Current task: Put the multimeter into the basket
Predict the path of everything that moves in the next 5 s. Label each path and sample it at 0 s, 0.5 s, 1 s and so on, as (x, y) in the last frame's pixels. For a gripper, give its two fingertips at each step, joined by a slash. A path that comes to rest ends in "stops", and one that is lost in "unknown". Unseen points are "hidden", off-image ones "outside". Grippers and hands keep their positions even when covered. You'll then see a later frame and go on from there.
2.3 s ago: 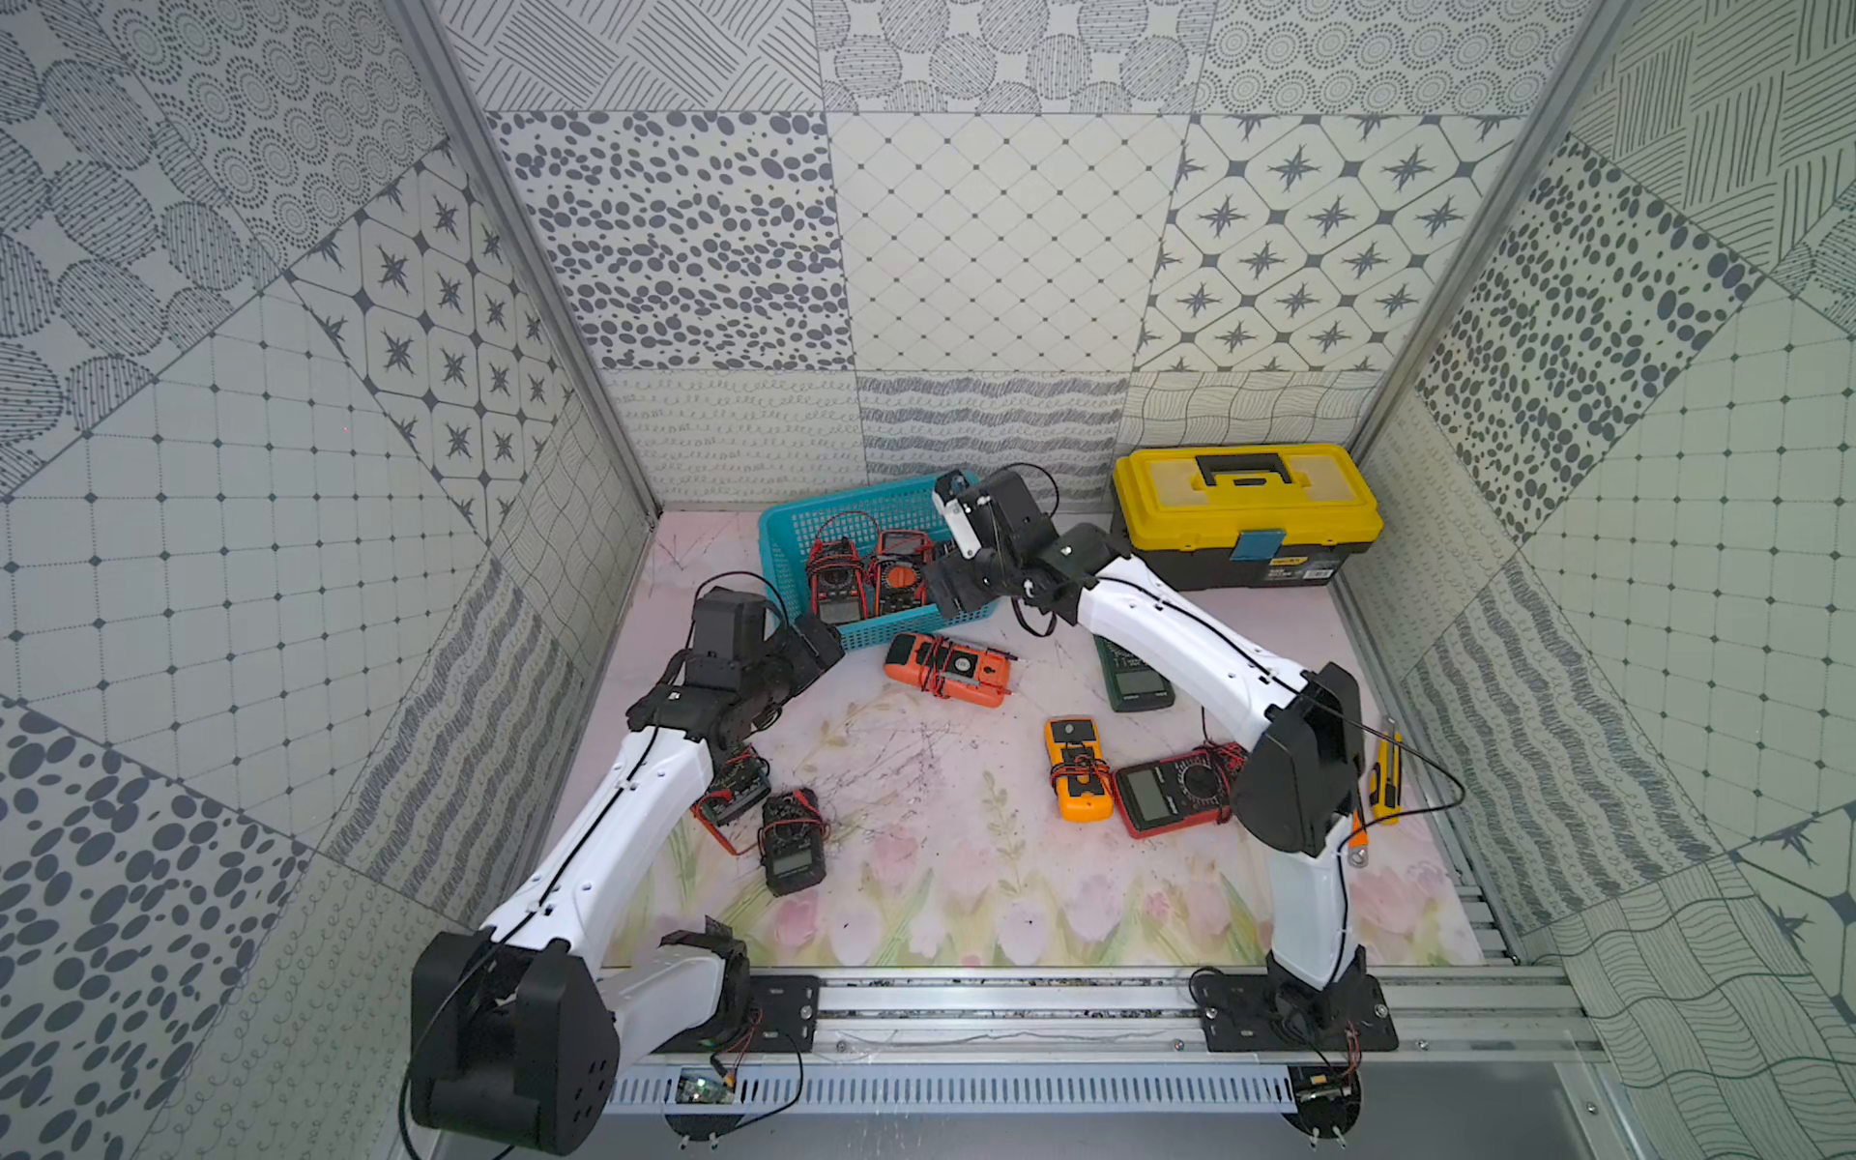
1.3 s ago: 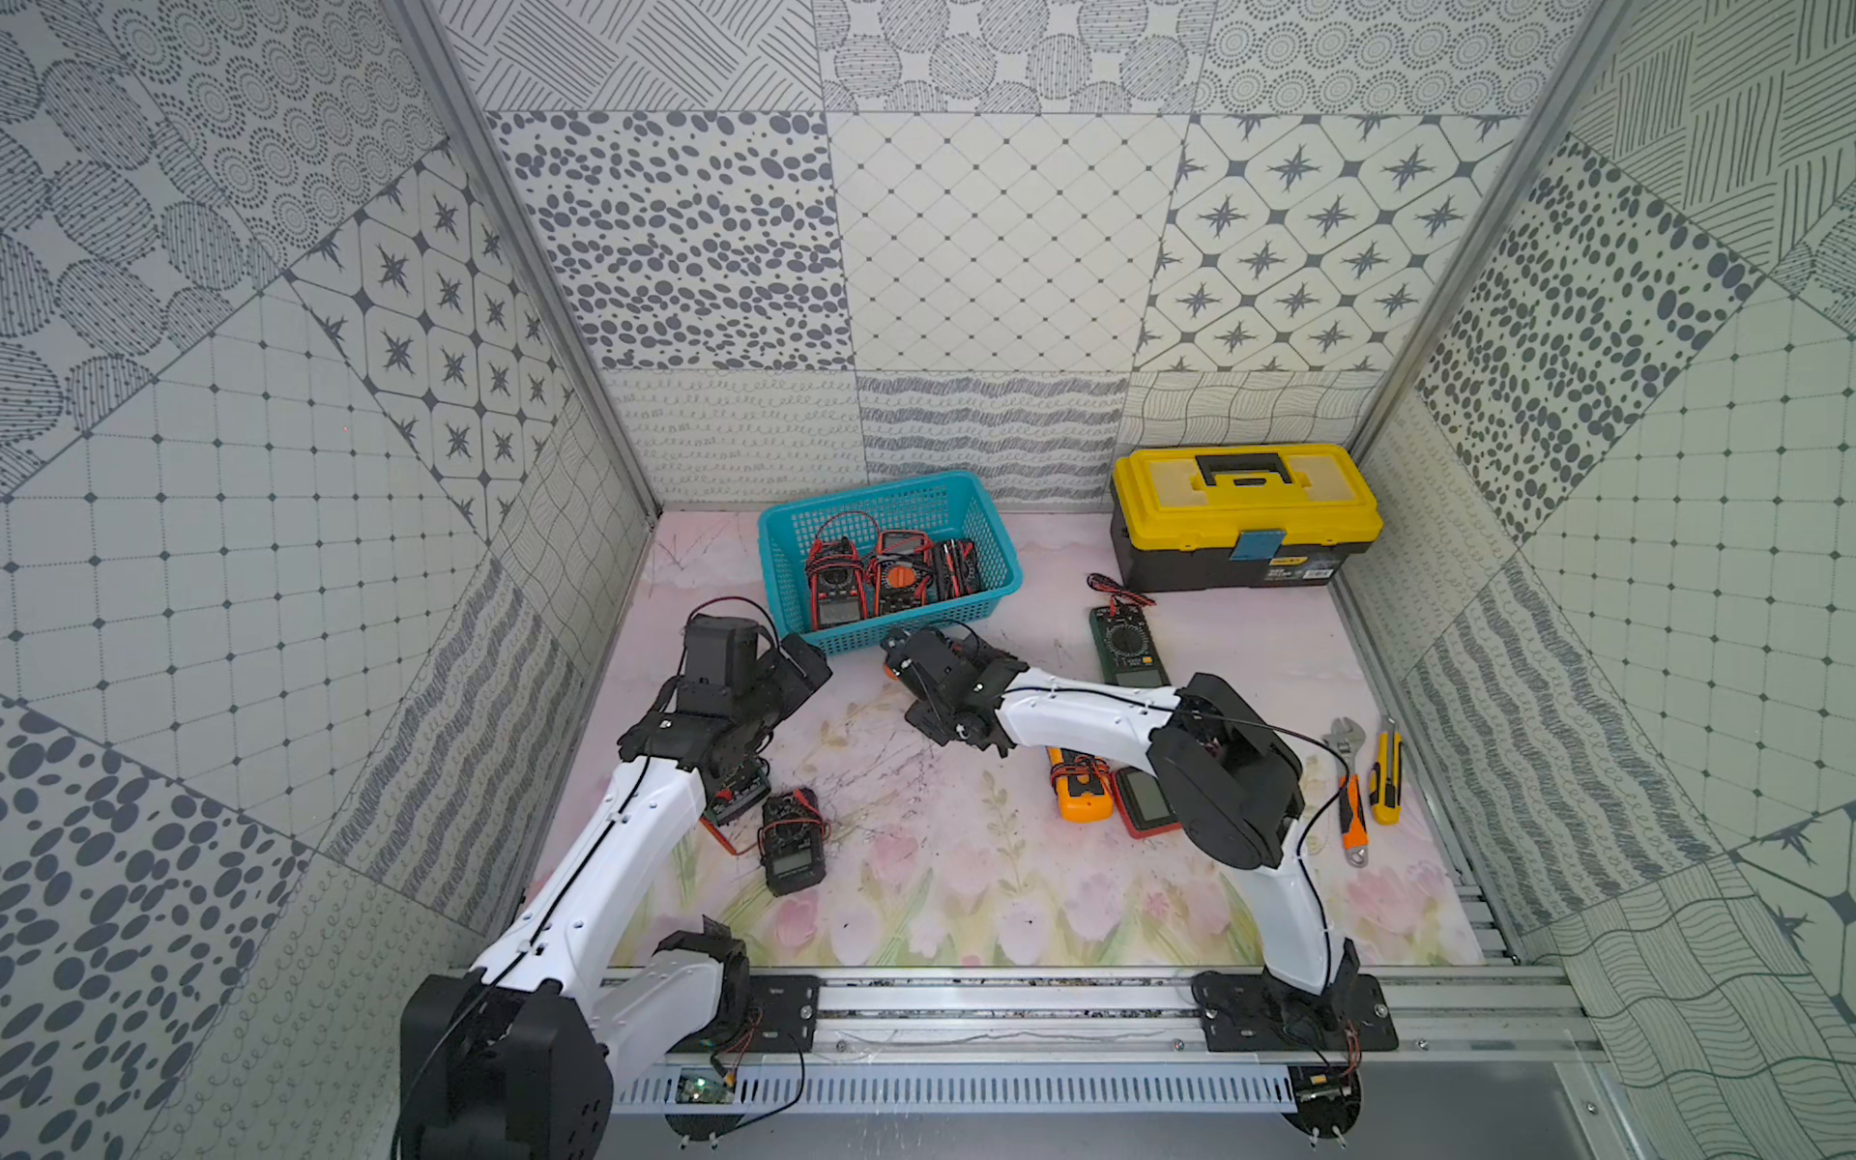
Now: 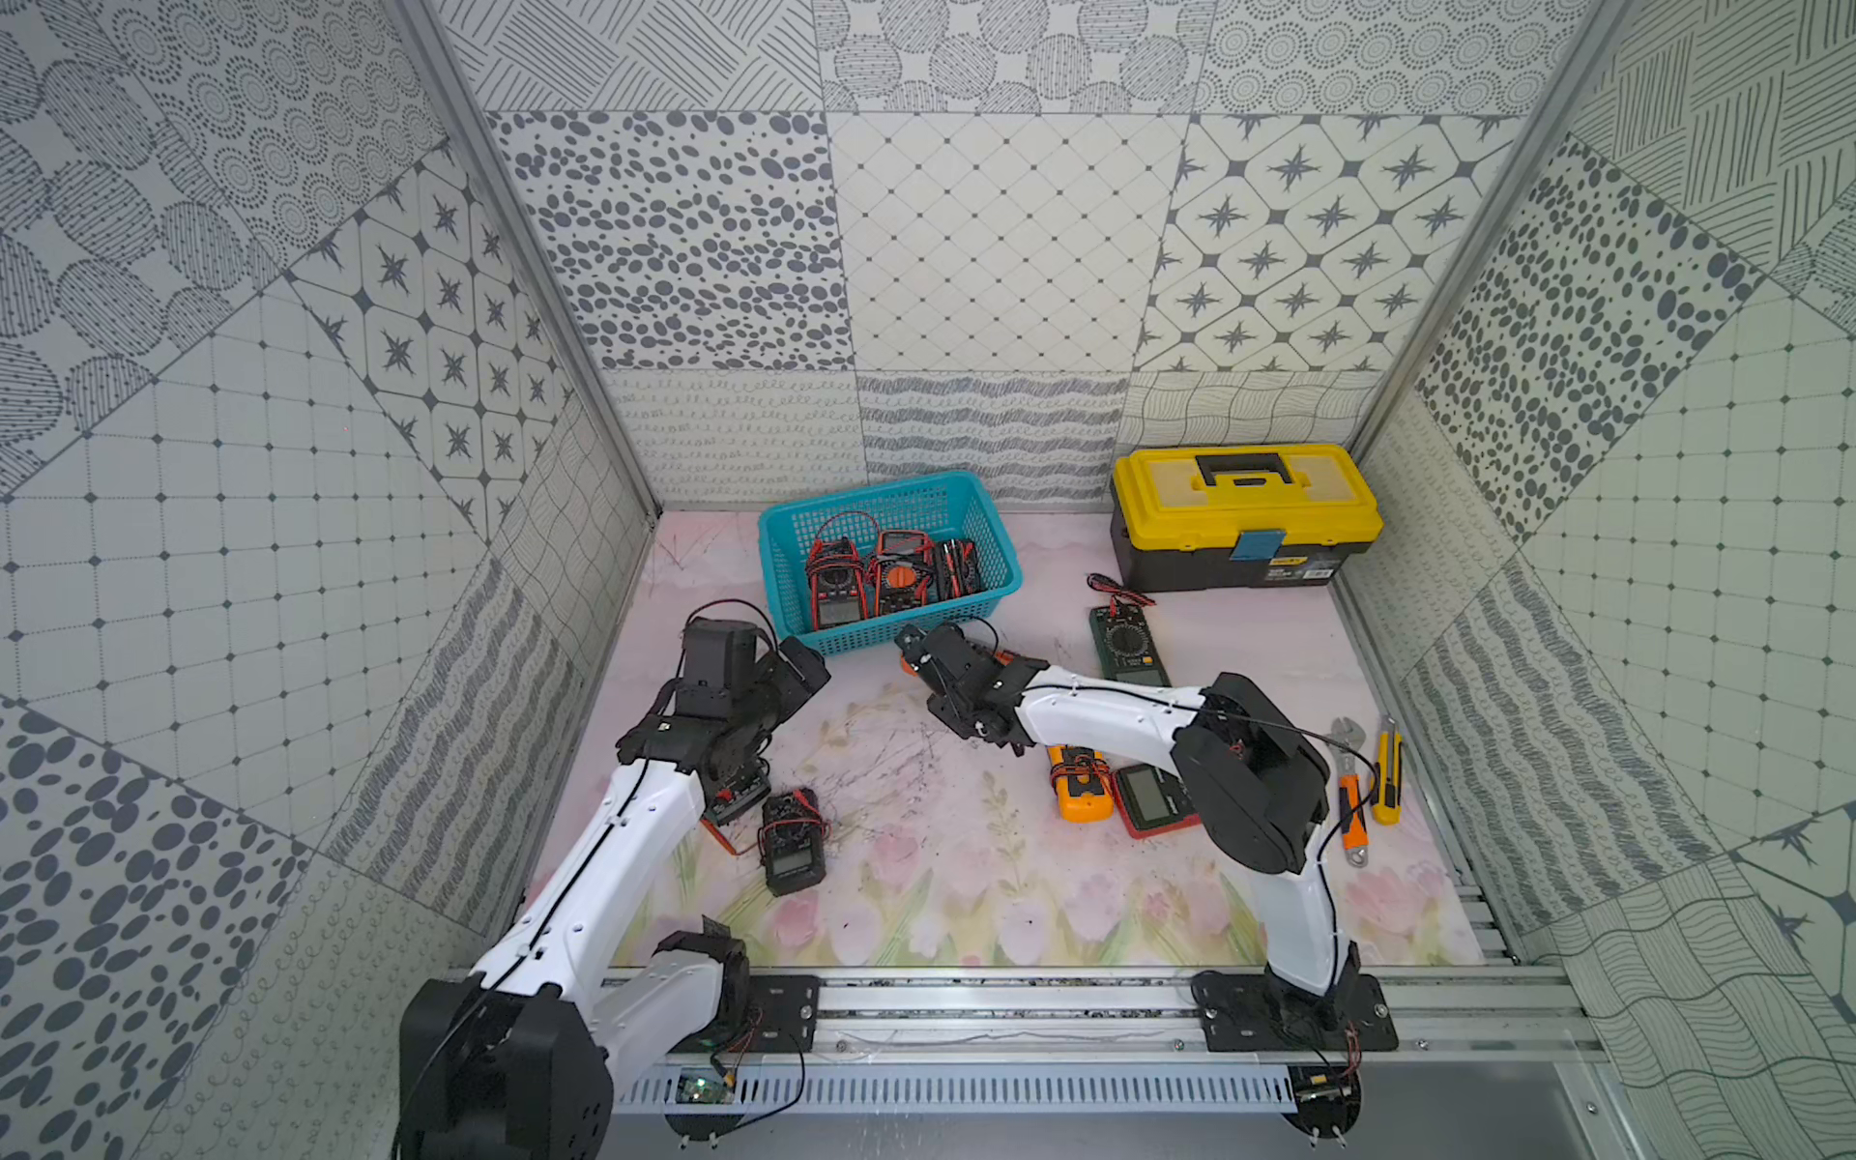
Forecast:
orange multimeter: (957, 670) (974, 739) (974, 739) (974, 739) (974, 722) (968, 658) (946, 563) (947, 520) (951, 526) (948, 538) (947, 541)
robot's right gripper: (949, 695)/(976, 665) (988, 663)/(991, 661) (947, 735)/(1010, 711) (954, 775)/(1017, 750) (955, 769)/(1013, 745) (952, 629)/(1015, 613) (919, 542)/(977, 530) (918, 528)/(974, 517) (930, 547)/(984, 538) (930, 558)/(984, 547) (928, 528)/(991, 514)

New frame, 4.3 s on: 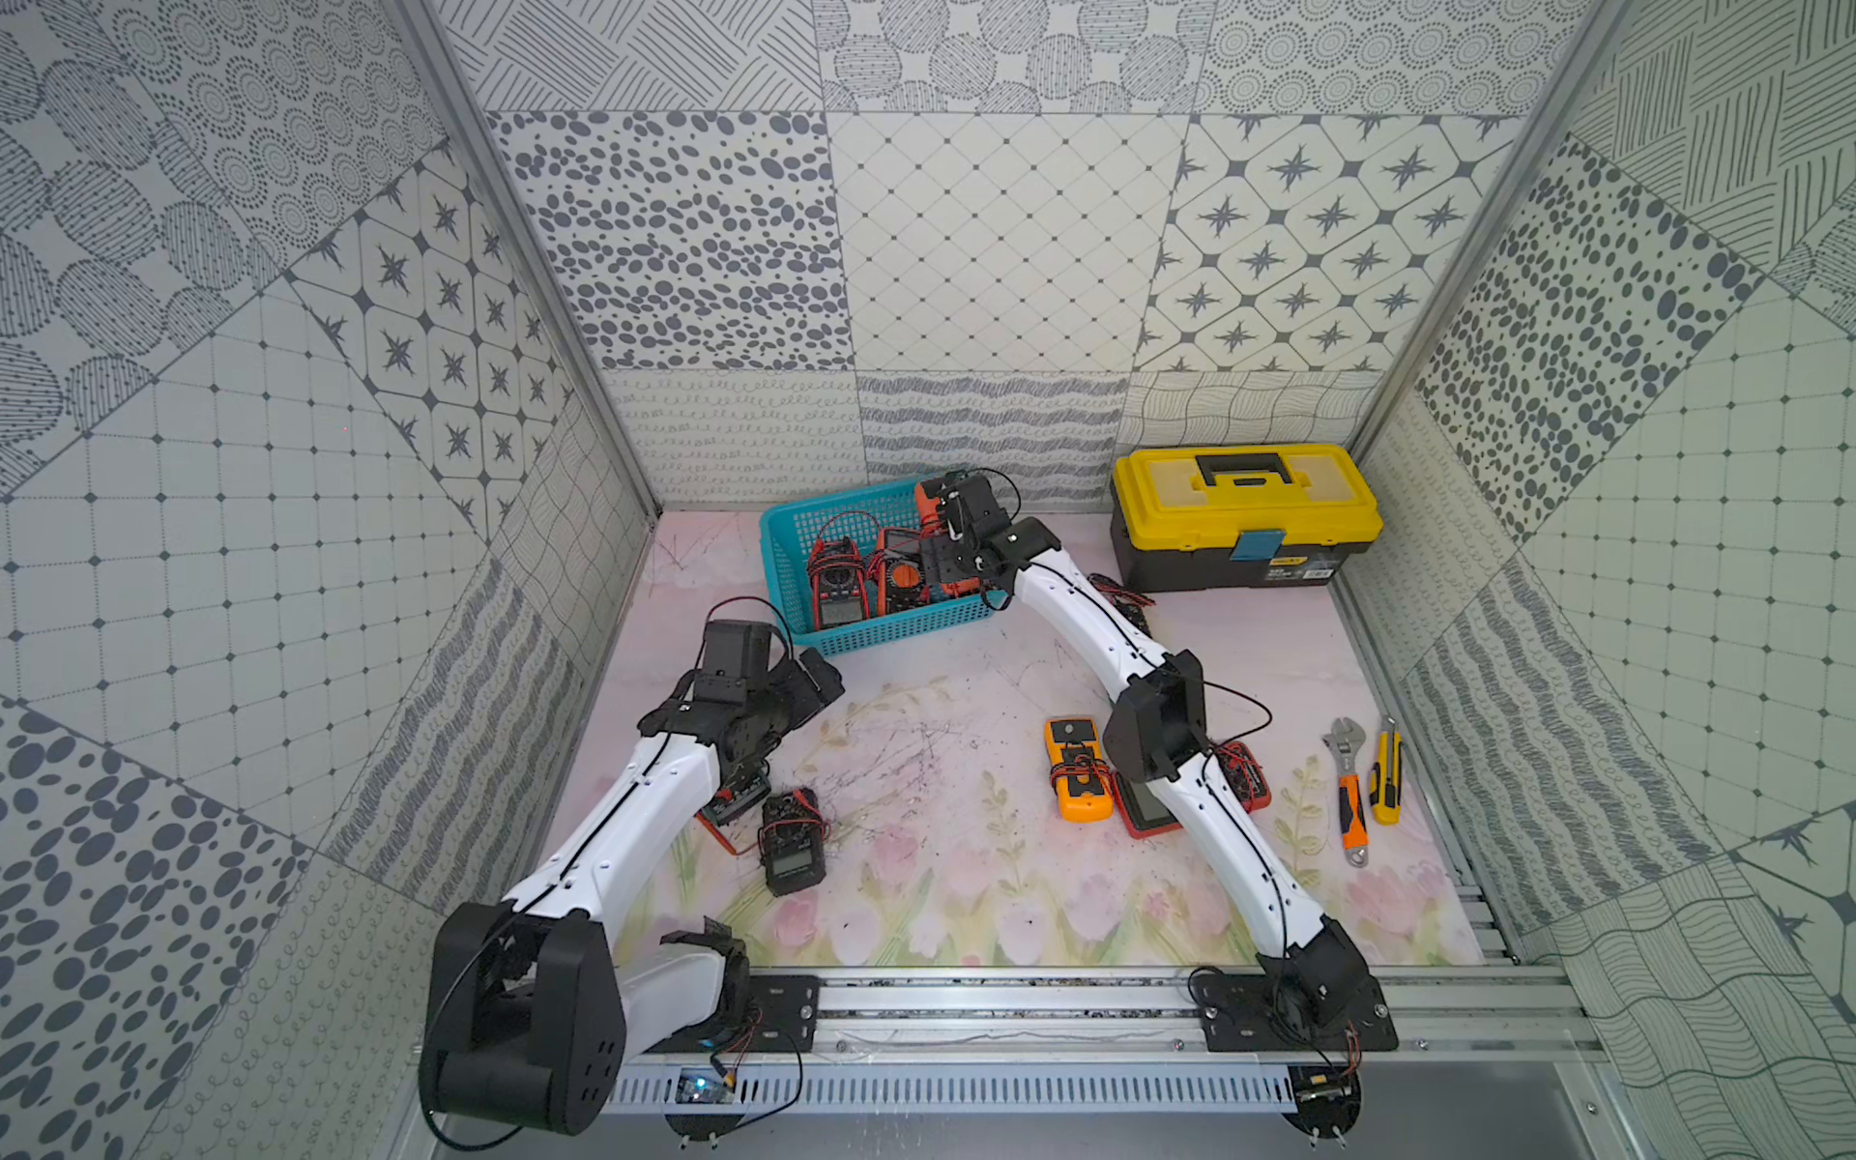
dark green multimeter: (1131, 655) (1131, 655) (1131, 655) (1131, 655) (1131, 655) (1131, 655) (1131, 655) (1133, 663) (1131, 648) (1082, 647) (1065, 649)
robot's left gripper: (783, 709)/(835, 669) (781, 703)/(834, 664) (779, 698)/(832, 659) (778, 698)/(831, 659) (781, 704)/(833, 664) (786, 707)/(836, 666) (787, 707)/(837, 666) (789, 707)/(839, 666) (836, 686)/(882, 652) (943, 643)/(980, 619) (995, 628)/(1027, 605)
robot's right gripper: (929, 556)/(983, 546) (927, 555)/(987, 542) (953, 483)/(1025, 472) (1079, 626)/(1153, 623) (1118, 678)/(1188, 681) (1099, 652)/(1164, 653) (1097, 659)/(1154, 658) (1097, 664)/(1154, 661) (1095, 650)/(1154, 645) (1048, 650)/(1107, 637) (1025, 652)/(1083, 638)

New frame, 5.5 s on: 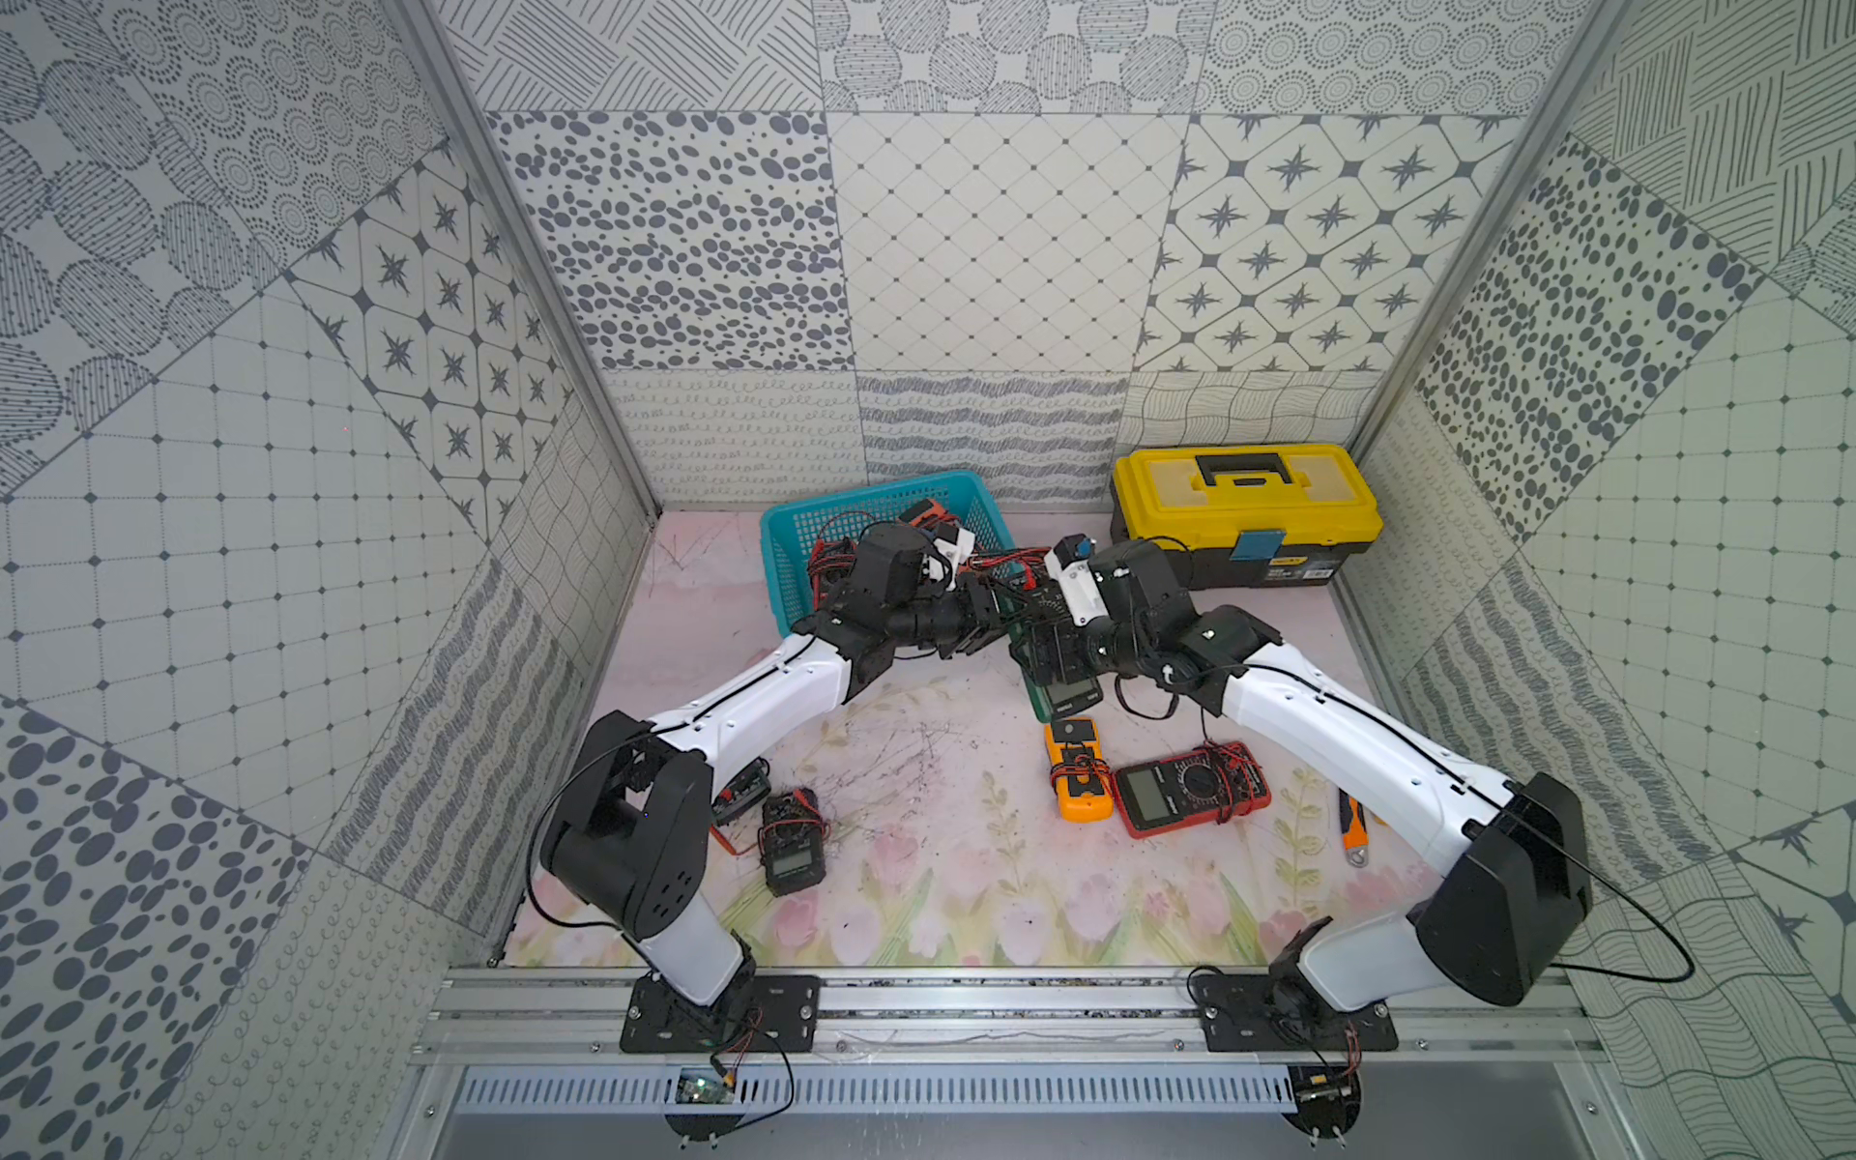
dark green multimeter: (1053, 650) (1004, 580) (911, 510) (882, 523) (883, 551) (890, 560) stops
robot's left gripper: (1021, 618)/(1034, 608) (1004, 589)/(1012, 582) (879, 480)/(886, 471) (848, 486)/(857, 480) (854, 524)/(862, 518) (871, 541)/(880, 535) (871, 553)/(890, 543) (824, 528)/(875, 510) (807, 588)/(865, 562) (796, 642)/(851, 610) (799, 645)/(852, 611)
robot's right gripper: (1009, 651)/(1066, 636) (1000, 633)/(1064, 618) (1057, 589)/(1128, 587) (1086, 629)/(1160, 635) (1088, 628)/(1161, 636) (1085, 631)/(1158, 639) (1082, 631)/(1154, 639) (1084, 638)/(1157, 647) (1085, 720)/(1160, 726) (1040, 797)/(1113, 794) (1043, 791)/(1108, 789)

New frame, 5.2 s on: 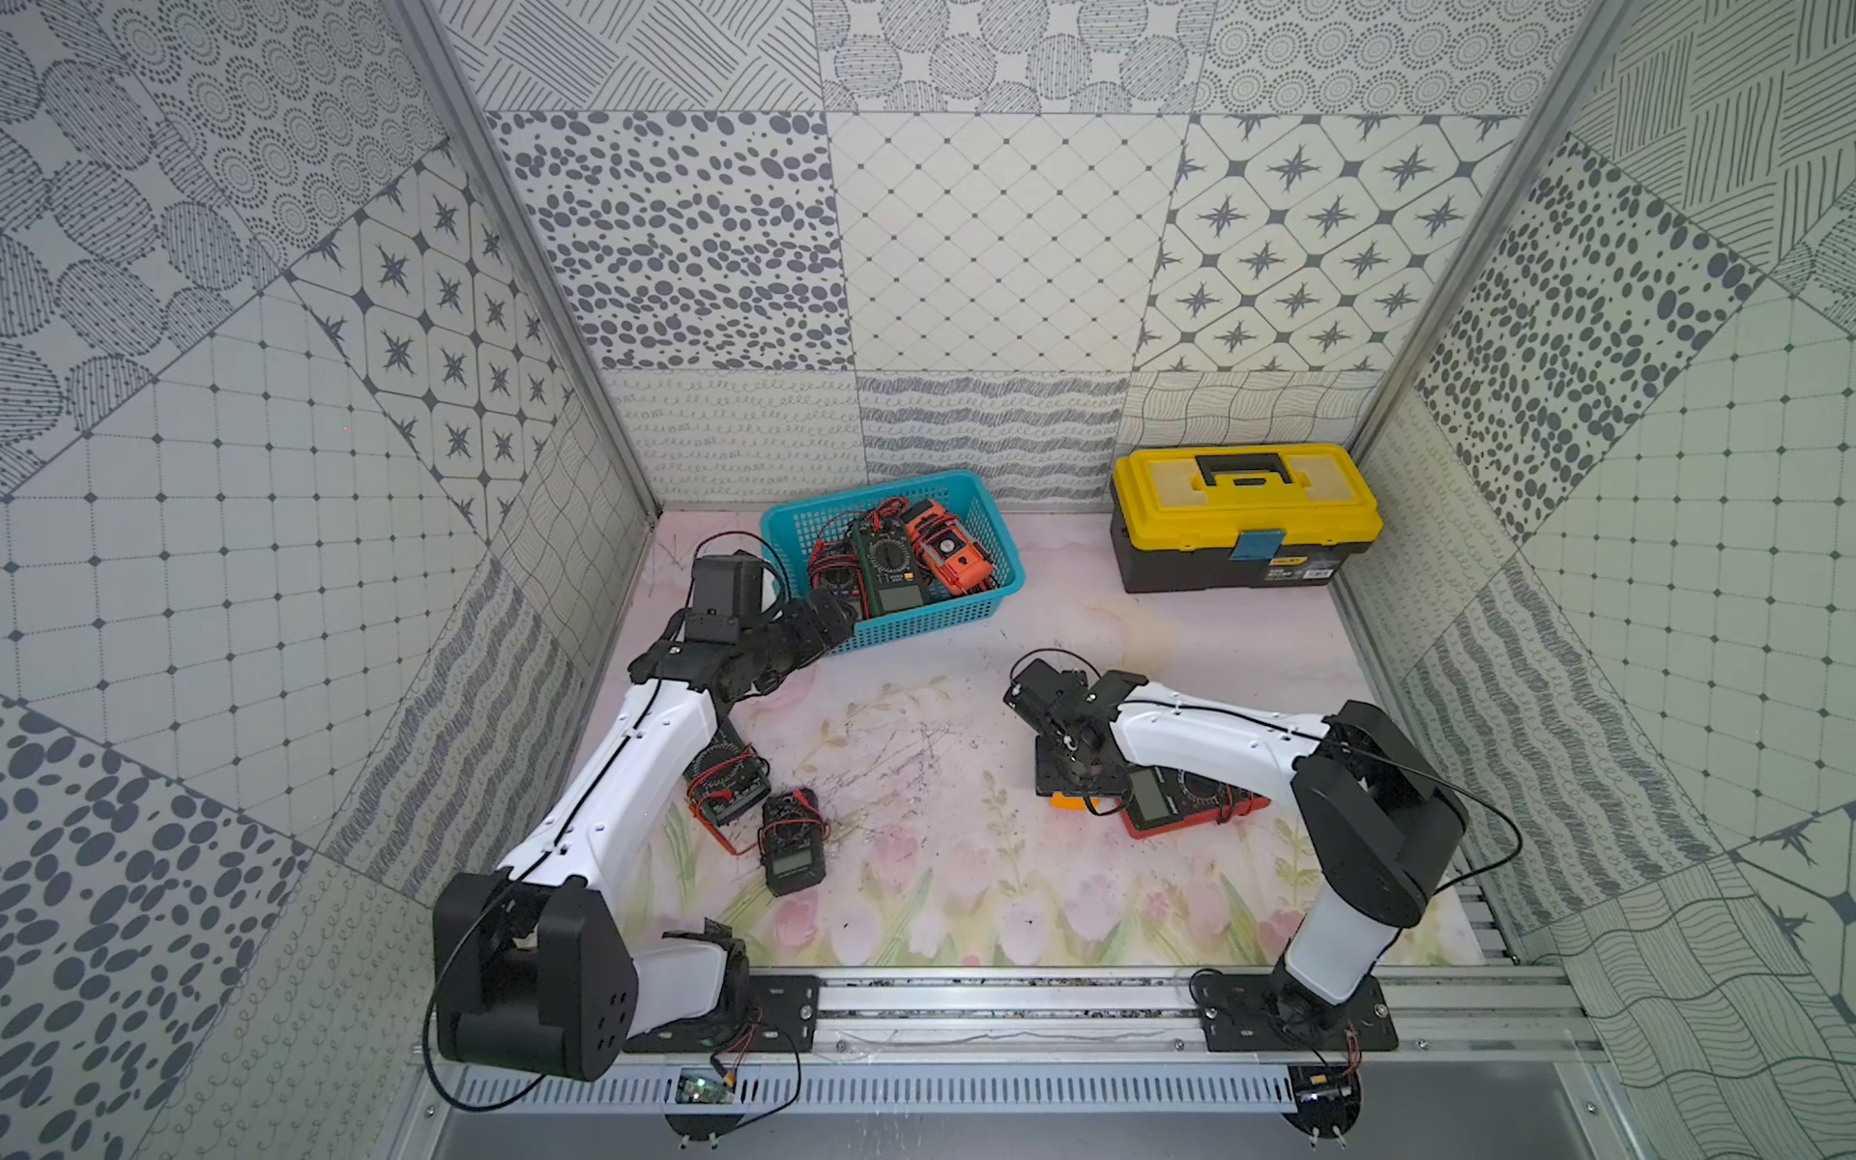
yellow multimeter: (1073, 763) (1033, 735) (994, 706) (974, 705) (980, 699) (974, 673) (876, 577) (839, 565) (814, 561) stops
robot's left gripper: (799, 644)/(853, 611) (824, 647)/(878, 618) (914, 653)/(965, 640) (944, 675)/(989, 665) (962, 677)/(977, 674) (955, 652)/(971, 653) (859, 556)/(880, 564) (802, 491)/(821, 504) (807, 493)/(823, 508) (808, 518)/(832, 552) (828, 525)/(834, 534)
robot's right gripper: (1050, 782)/(1093, 782) (1017, 773)/(1064, 771) (976, 749)/(1016, 730) (968, 755)/(1006, 727) (969, 751)/(1007, 723) (965, 736)/(1024, 701) (1012, 702)/(1076, 682) (1030, 706)/(1098, 694) (1045, 696)/(1116, 688) (1046, 694)/(1117, 686) (1062, 686)/(1133, 683)

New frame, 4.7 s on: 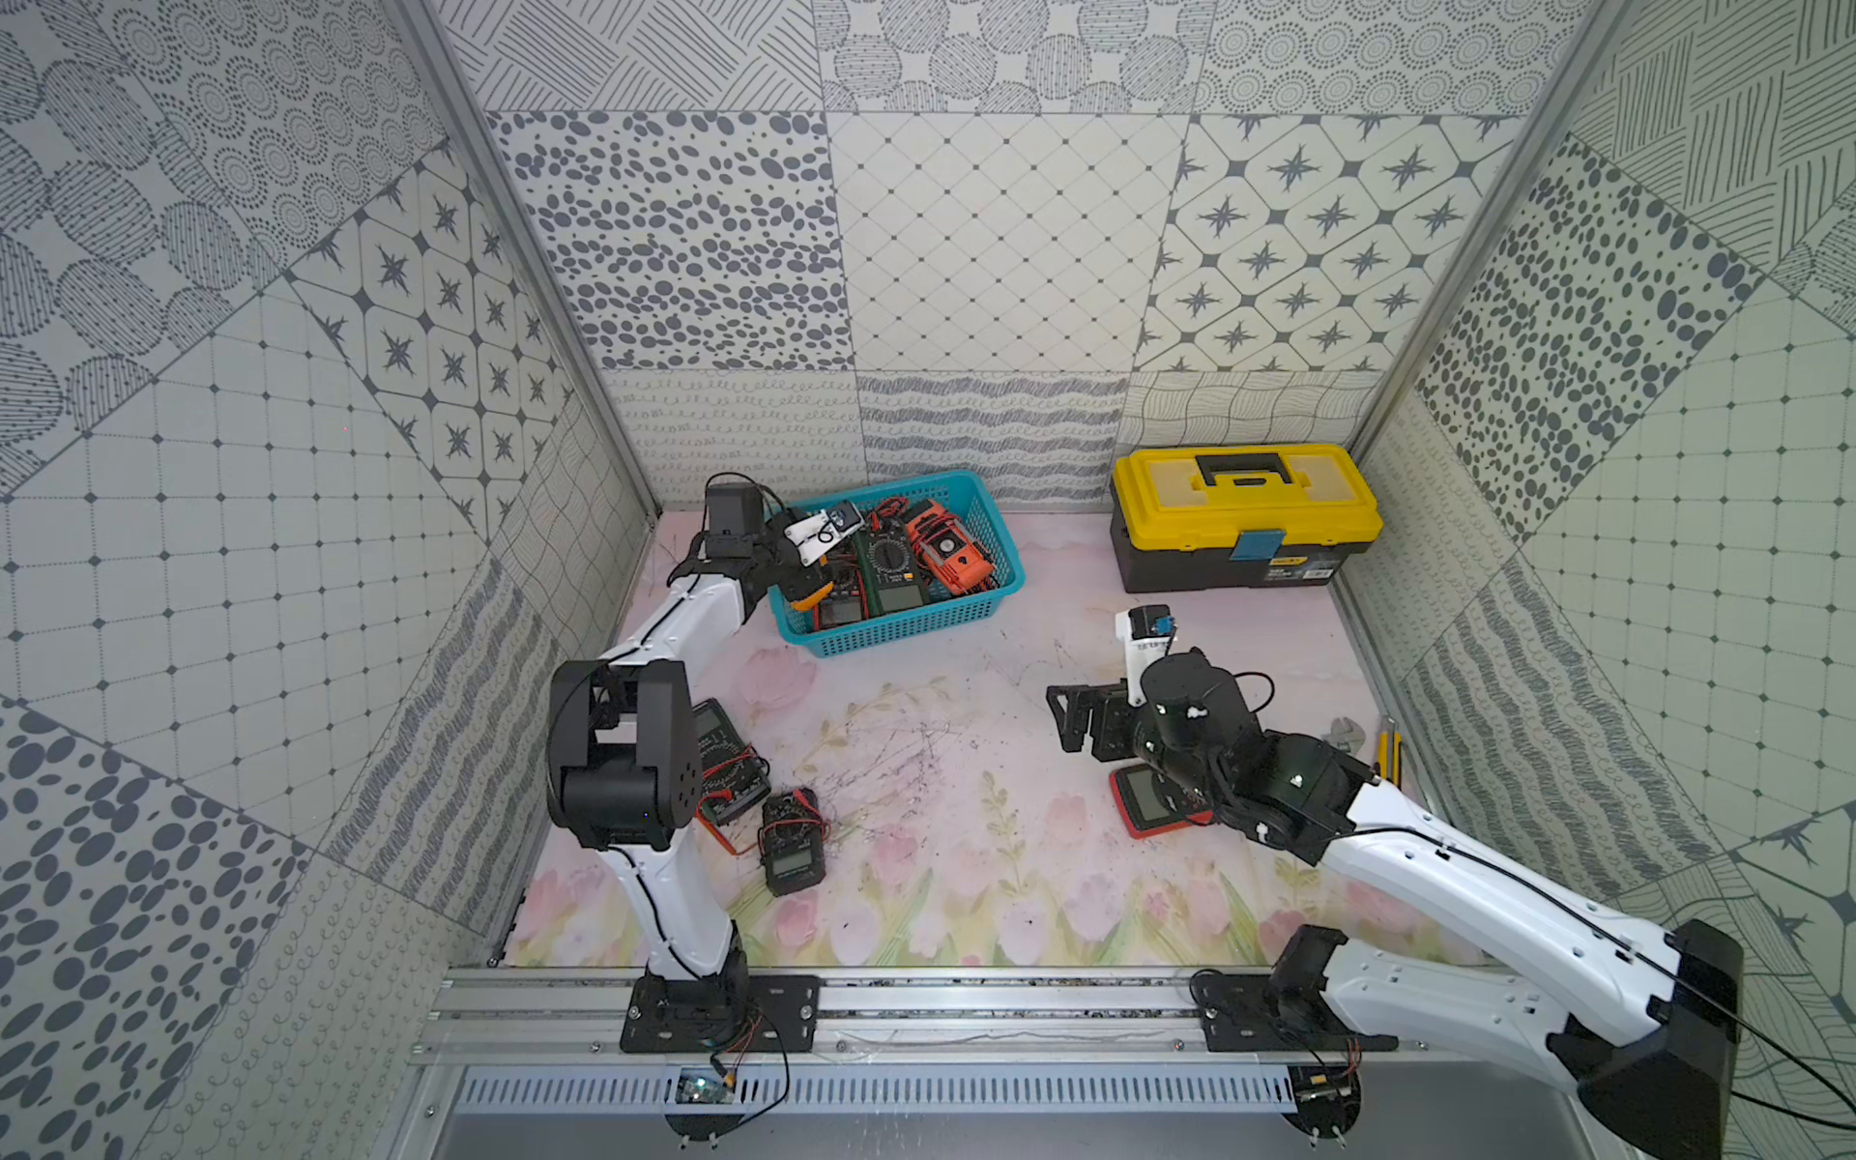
large red multimeter: (1189, 789) (1189, 789) (1189, 789) (1189, 789) (1189, 789) (1175, 781) (1149, 766) (1127, 755) stops
robot's left gripper: (819, 521)/(840, 557) (815, 497)/(817, 499) (806, 530)/(806, 530) (846, 542)/(846, 542) (830, 544)/(830, 544) (830, 500)/(834, 503) (932, 585)/(989, 606) (1026, 669)/(1083, 696) (1083, 724)/(1148, 753) (1097, 740)/(1157, 781) (1094, 741)/(1151, 781)
robot's right gripper: (1049, 691)/(1120, 685) (1067, 684)/(1138, 684) (1158, 699)/(1226, 737) (1229, 779)/(1286, 843) (1206, 796)/(1256, 861) (1204, 783)/(1256, 844) (1181, 747)/(1228, 800) (1134, 692)/(1173, 739) (1242, 676)/(1280, 735) stops

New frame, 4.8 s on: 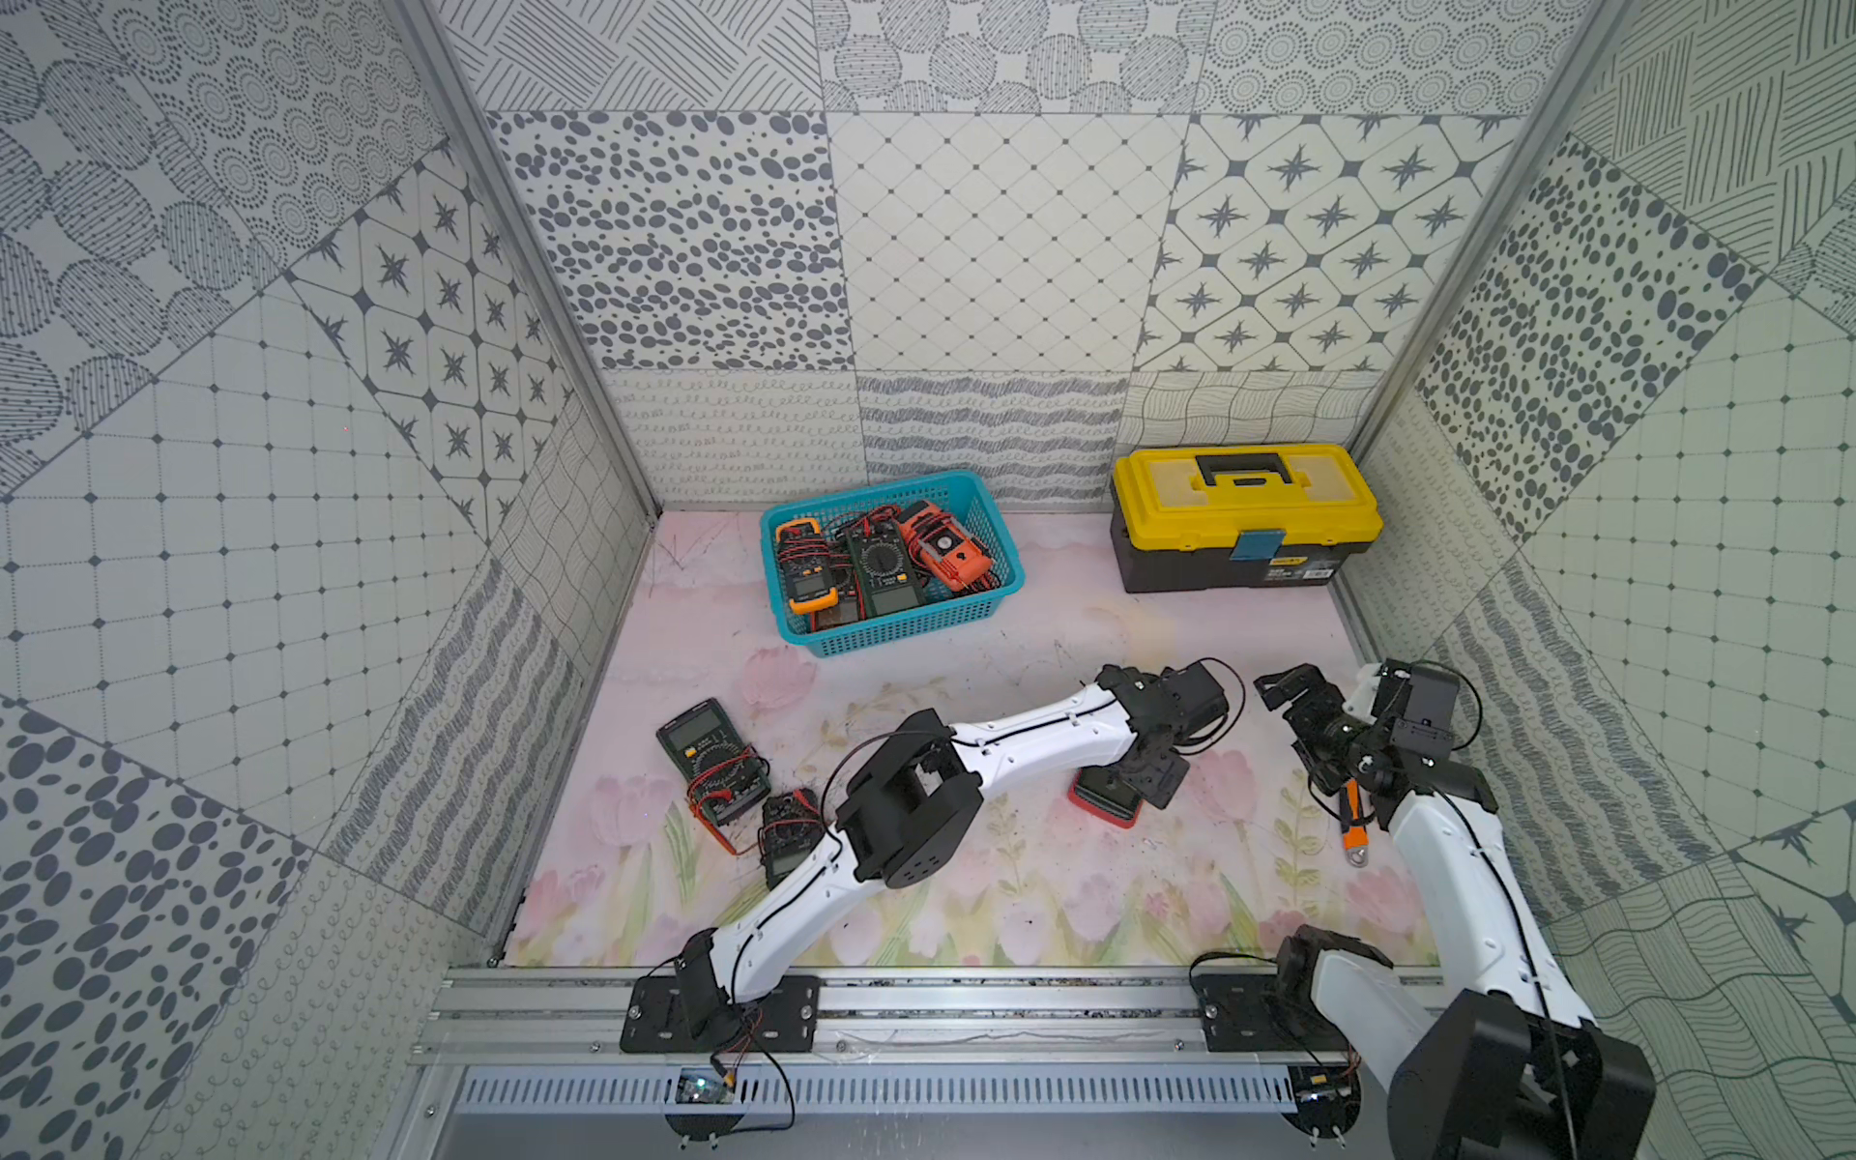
large red multimeter: (1122, 760) (1122, 760) (1119, 760) (1036, 681) (919, 582) (844, 554) (823, 563) (816, 565) (809, 557) (812, 560) (818, 574)
robot's left gripper: (1096, 740)/(1153, 781) (1091, 742)/(1149, 782) (1090, 740)/(1147, 778) (1013, 666)/(1076, 695) (872, 564)/(939, 567) (792, 551)/(855, 542) (778, 565)/(840, 559) (780, 564)/(841, 557) (773, 559)/(837, 550) (775, 565)/(840, 556) (785, 573)/(848, 566)

